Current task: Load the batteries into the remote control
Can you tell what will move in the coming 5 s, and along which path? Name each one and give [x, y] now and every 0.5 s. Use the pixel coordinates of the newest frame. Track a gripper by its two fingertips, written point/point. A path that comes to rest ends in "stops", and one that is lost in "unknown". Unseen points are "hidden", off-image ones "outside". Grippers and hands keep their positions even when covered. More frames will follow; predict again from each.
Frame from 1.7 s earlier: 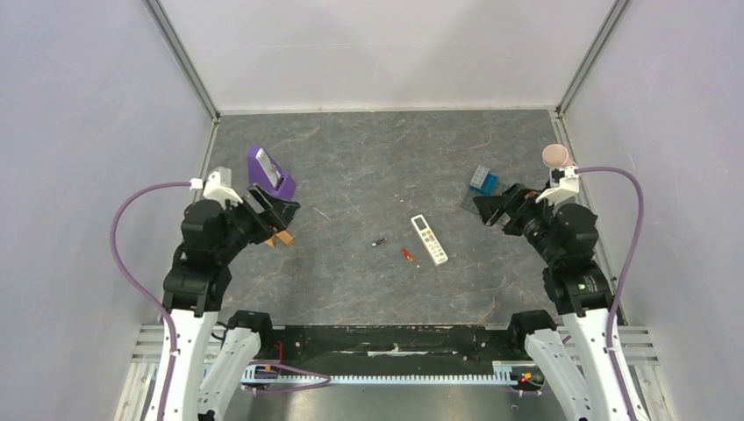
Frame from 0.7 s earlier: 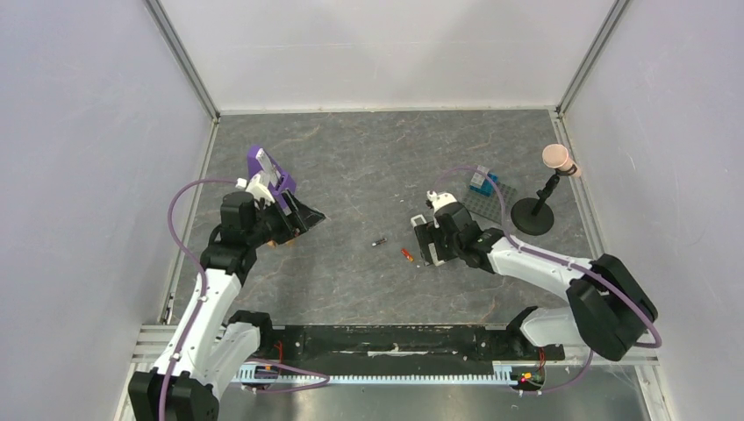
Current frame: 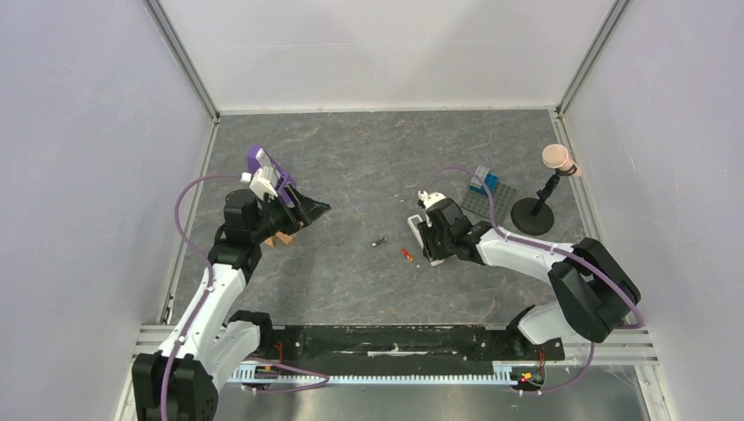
white remote control: [425, 240] [392, 227] [372, 217] [366, 214] [354, 216] [352, 217] [351, 217] [347, 214] [344, 212] [341, 209] [338, 207]
white battery cover: hidden hidden [382, 239] [381, 235] hidden hidden hidden hidden hidden hidden [357, 224]
robot's left gripper: [314, 214]/[328, 206] [357, 214]/[369, 214] [373, 204]/[379, 203] [360, 191]/[368, 184] [348, 212]/[358, 205] [347, 212]/[356, 204] [345, 208]/[354, 200] [348, 191]/[354, 186] [356, 185]/[356, 185] [343, 183]/[342, 181] [339, 185]/[339, 183]
robot's right gripper: [427, 252]/[436, 248] [384, 233]/[390, 231] [378, 237]/[380, 237] [371, 225]/[385, 221] [349, 232]/[376, 215] [354, 229]/[372, 220] [354, 231]/[359, 228] [350, 223]/[353, 221] [351, 225]/[353, 224] [354, 205]/[361, 208] [347, 208]/[353, 210]

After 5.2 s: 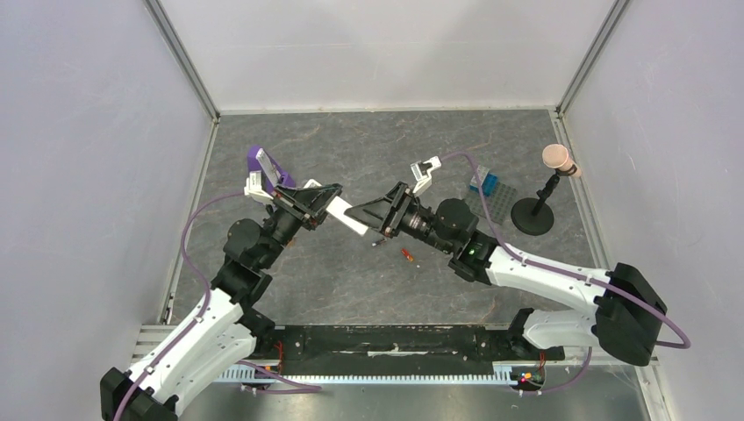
white battery cover: [356, 224] [356, 227] [355, 223] [354, 215] [352, 209] [353, 215] [356, 221] [363, 226] [369, 228] [376, 229] [385, 228]
robot's left gripper: [339, 186]/[338, 183] [335, 188]/[335, 186] [339, 195]/[339, 194] [337, 199]/[337, 197] [321, 186]/[321, 184] [326, 191]/[326, 188] [326, 193]/[326, 191] [338, 200]/[338, 197] stops
robot's right gripper: [346, 212]/[351, 215] [344, 219]/[345, 220] [352, 227]/[353, 228] [356, 228]/[357, 230] [362, 230]/[367, 234] [343, 207]/[350, 210] [344, 211]/[345, 213] [356, 222]/[356, 224] [350, 218]/[353, 222] [355, 219]/[360, 225] [367, 217]/[374, 227]

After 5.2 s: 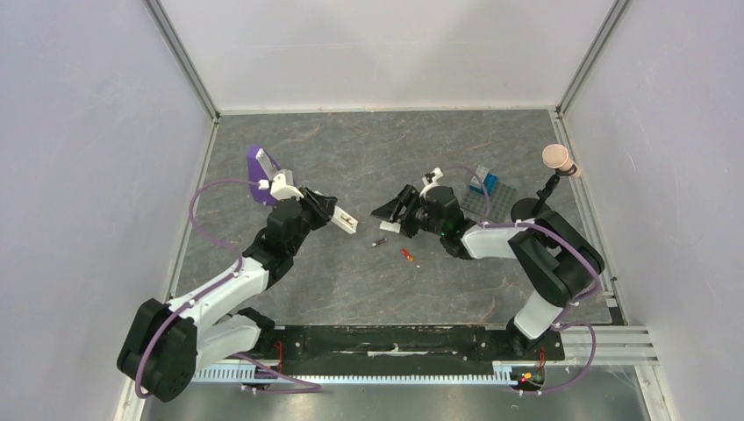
white remote control: [336, 213] [339, 219] [346, 234] [350, 250] [351, 252] [343, 250] [334, 248] [336, 247] [343, 240] [358, 218] [364, 210]
white battery cover: [389, 227] [409, 228] [408, 226] [406, 224] hidden hidden [407, 224] stops
black battery: [379, 242] [379, 242] [379, 242] [379, 242] [379, 242] hidden hidden hidden hidden [375, 217] [374, 219]
robot's left gripper: [330, 200]/[334, 198] [335, 204]/[339, 202] [360, 222]/[362, 223] [359, 236]/[361, 239] [362, 239]/[364, 242] [353, 236]/[354, 239] [344, 232]/[346, 236] [344, 232]/[347, 236] [350, 225]/[352, 229] [361, 200]/[364, 200] [366, 192]/[368, 191]
robot's right gripper: [373, 213]/[384, 222] [402, 219]/[421, 219] [388, 237]/[399, 226] [400, 233]/[418, 226] [396, 249]/[412, 239] [382, 249]/[390, 235] [377, 245]/[382, 233] [378, 242]/[378, 241] [388, 217]/[389, 216] [382, 199]/[383, 198] [368, 214]/[369, 213]

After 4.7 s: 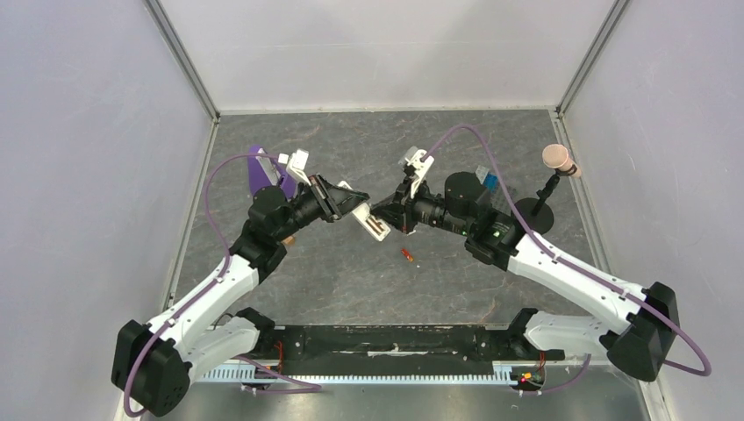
white remote control: [364, 210] [364, 210] [362, 208] [363, 209] [364, 211] [362, 207] [357, 201] [354, 200] stops
robot's left gripper: [365, 195]/[367, 194] [366, 194]/[367, 193] [366, 192]/[367, 191] [367, 193]/[368, 192] [367, 194]/[368, 193] [366, 192]/[366, 191] [362, 187]/[362, 186] [355, 182]/[356, 182] stops
robot's right gripper: [372, 208]/[372, 207] [368, 216]/[369, 215] [370, 220]/[372, 217] [371, 220]/[372, 219] [372, 222]/[373, 221] [369, 231]/[377, 218] [373, 217]/[395, 210] [370, 203]/[382, 211] [359, 204]/[370, 215] [356, 205]/[363, 215] [356, 209]/[359, 214]

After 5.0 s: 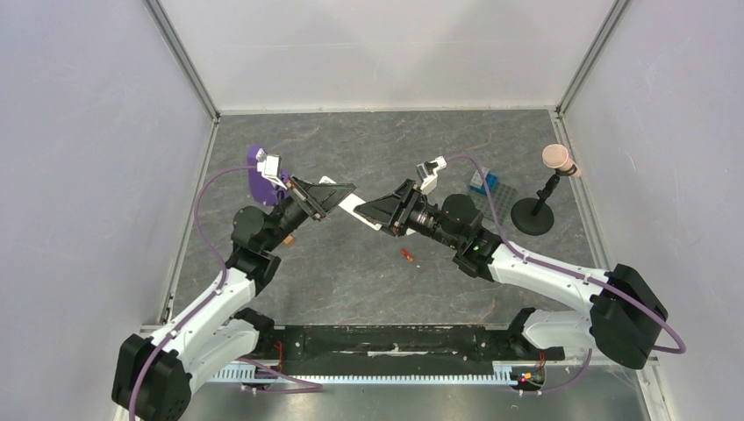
white remote control: [350, 202] [348, 201] [346, 200] [346, 209] [334, 227] [328, 232] stops
black battery: hidden hidden hidden [364, 219] [350, 236] [342, 242] stops
red-orange battery: [408, 255] [408, 255] [408, 255] [408, 255] [408, 255] hidden hidden hidden hidden [424, 252] [424, 252]
robot's left gripper: [353, 185]/[353, 184] [349, 182]/[349, 181] [347, 182]/[347, 180] [345, 191]/[345, 189] [330, 213]/[332, 211] [322, 218]/[325, 216] [321, 218]/[324, 215] stops
robot's right gripper: [356, 209]/[359, 214] [356, 208]/[357, 211] [357, 206]/[360, 214] [379, 209]/[389, 212] [403, 230]/[423, 223] [404, 253]/[415, 246] [409, 254]/[411, 253] [420, 251]/[422, 251] [423, 248]/[430, 254] [412, 224]/[436, 229] [419, 255]/[427, 232]

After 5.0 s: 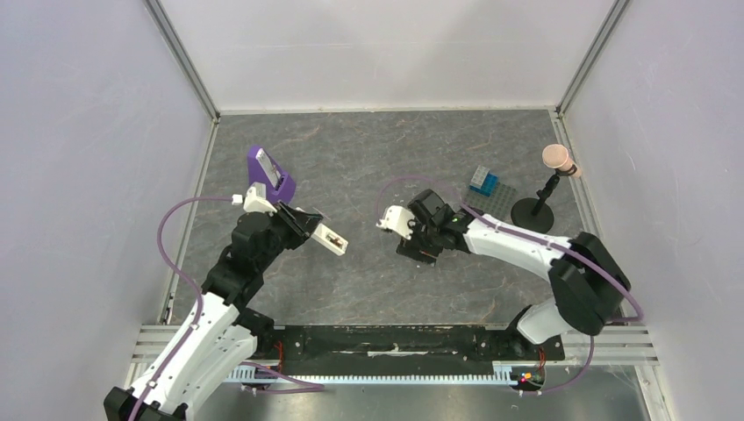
white remote control: [322, 231] [320, 230] [320, 230] [320, 230] [335, 236] [354, 243] [379, 251] [387, 246] stops
black battery: [336, 241] [334, 238] [334, 238] [334, 238] [348, 246] [366, 254] [388, 262] [398, 258] stops
red-orange battery: [424, 252] hidden hidden hidden hidden [400, 245] [400, 262] [404, 264] [401, 261] stops
robot's left gripper: [316, 218]/[319, 215] [313, 216]/[317, 214] [313, 216]/[316, 214] [313, 216]/[317, 214] [329, 223]/[332, 221] [355, 230]/[358, 228] [382, 239]/[384, 237] [393, 232]/[394, 230] stops
robot's right gripper: [421, 257]/[428, 233] [427, 258]/[426, 235] [424, 258]/[423, 244] [424, 257]/[424, 256] [400, 235]/[400, 233] [393, 244]/[394, 243] [398, 259]/[399, 258] [401, 260]/[403, 260] [402, 256]/[403, 255] stops

